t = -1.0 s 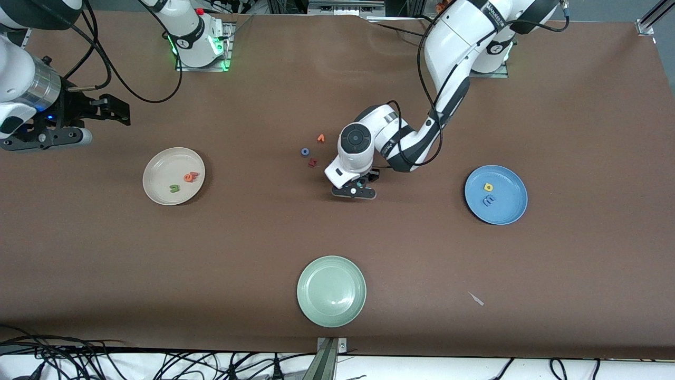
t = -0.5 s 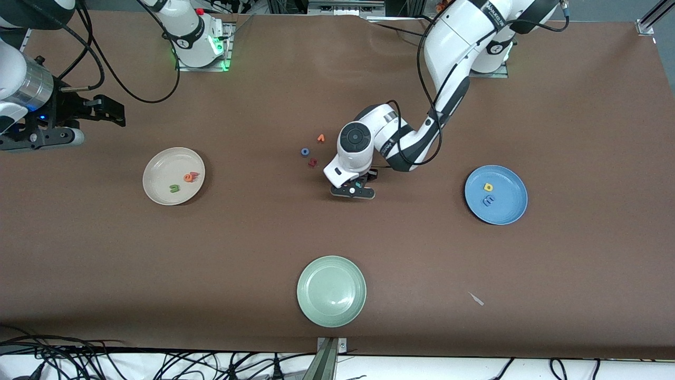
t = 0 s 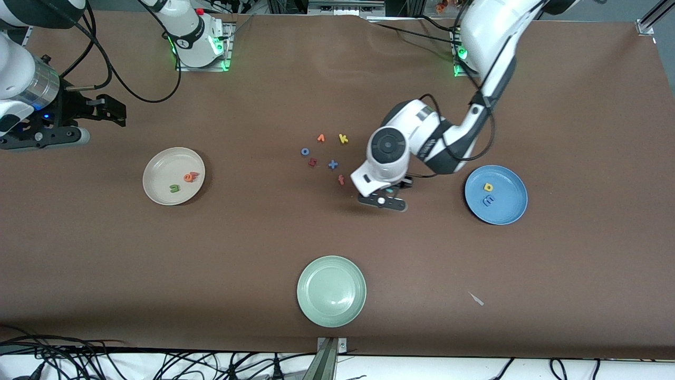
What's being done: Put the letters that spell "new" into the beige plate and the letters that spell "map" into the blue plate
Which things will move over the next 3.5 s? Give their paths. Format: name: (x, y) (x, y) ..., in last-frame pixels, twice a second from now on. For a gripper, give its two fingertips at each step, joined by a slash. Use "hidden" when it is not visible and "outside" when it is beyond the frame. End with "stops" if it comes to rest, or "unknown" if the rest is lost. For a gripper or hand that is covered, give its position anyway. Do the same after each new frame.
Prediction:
robot's left gripper: (384, 183)/(392, 185) (453, 192)/(462, 194) (493, 195)/(500, 198) (501, 191)/(521, 201) (514, 187)/(548, 204) (544, 195)/(587, 211) (557, 155)/(602, 162) (556, 134)/(601, 139)

